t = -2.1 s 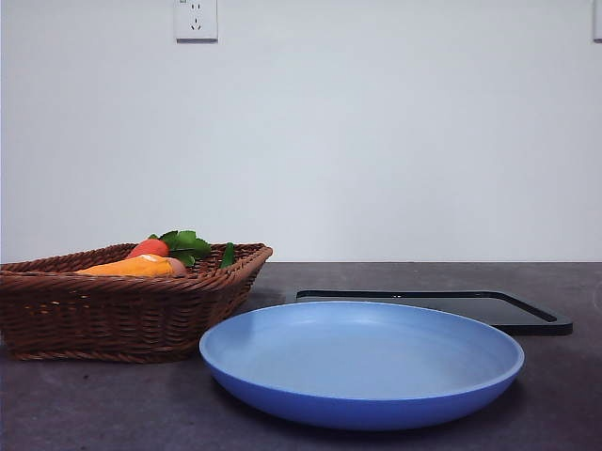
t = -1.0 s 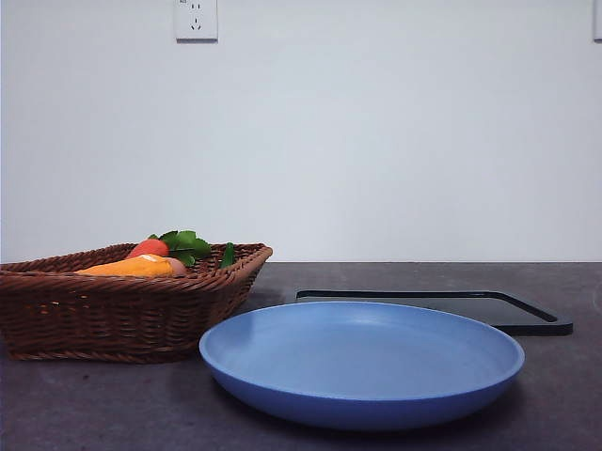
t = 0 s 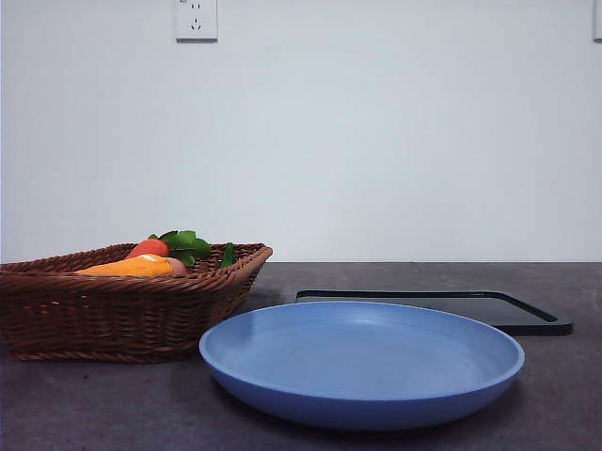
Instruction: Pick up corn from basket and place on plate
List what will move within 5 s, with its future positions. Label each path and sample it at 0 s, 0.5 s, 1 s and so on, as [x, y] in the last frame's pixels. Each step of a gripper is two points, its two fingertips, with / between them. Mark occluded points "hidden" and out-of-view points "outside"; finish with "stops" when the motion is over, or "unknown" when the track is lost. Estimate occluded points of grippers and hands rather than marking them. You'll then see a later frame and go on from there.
blue plate: [362, 365] [362, 365] [361, 365] [371, 359] [426, 332] [486, 190] [497, 155] [496, 153] [473, 178] [432, 223] [400, 236]
orange-yellow corn cob: [124, 274] [124, 274] [124, 274] [124, 274] [124, 274] [124, 274] [124, 274] [130, 275] [179, 219] [257, 118] [353, 124]
left black gripper: outside outside outside outside [0, 47]/[6, 38] [46, 161]/[102, 153] [80, 263]/[138, 260] [90, 293]/[134, 292] [140, 234]/[183, 229] [218, 129]/[277, 117] [312, 135]/[378, 122]
right black gripper: outside [516, 193]/[567, 231] [464, 313]/[507, 336] [472, 335]/[489, 344] [516, 293]/[530, 301] [584, 165]/[592, 175] [597, 130]/[600, 141] [595, 129]/[600, 139] [570, 161]/[579, 170] [527, 219]/[538, 225] [495, 241]/[507, 246]

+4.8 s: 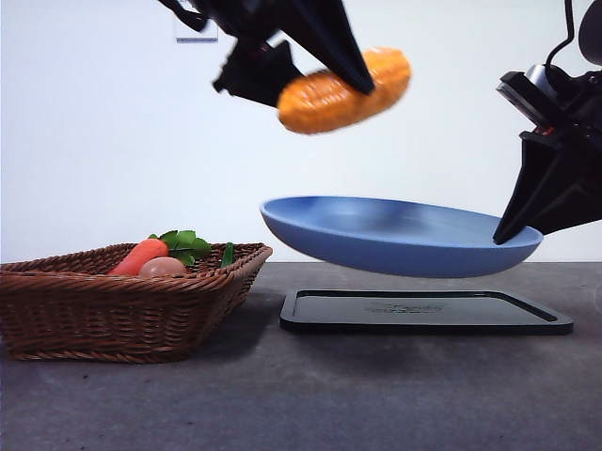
blue plate: [401, 236] [398, 236] [397, 235] [398, 233] [395, 271] [401, 290] stops
orange-yellow corn cob: [344, 92] [367, 178] [391, 218] [399, 223] [394, 263] [399, 282] stops
left black gripper: [306, 106]/[370, 91] [323, 185]/[393, 176] [347, 176]/[406, 152] [342, 110]/[391, 68] [321, 83]/[367, 39] [278, 95]/[319, 59] [241, 75]/[281, 41] [235, 44]/[249, 32] [235, 39]/[244, 33] outside outside
right black gripper: [497, 241]/[508, 246] [493, 240]/[505, 245] [494, 234]/[504, 240] [483, 234]/[492, 237] [467, 269]/[478, 276] [466, 280]/[491, 298] [508, 198]/[541, 217] [537, 20]/[552, 33] [535, 1]/[542, 8] stops

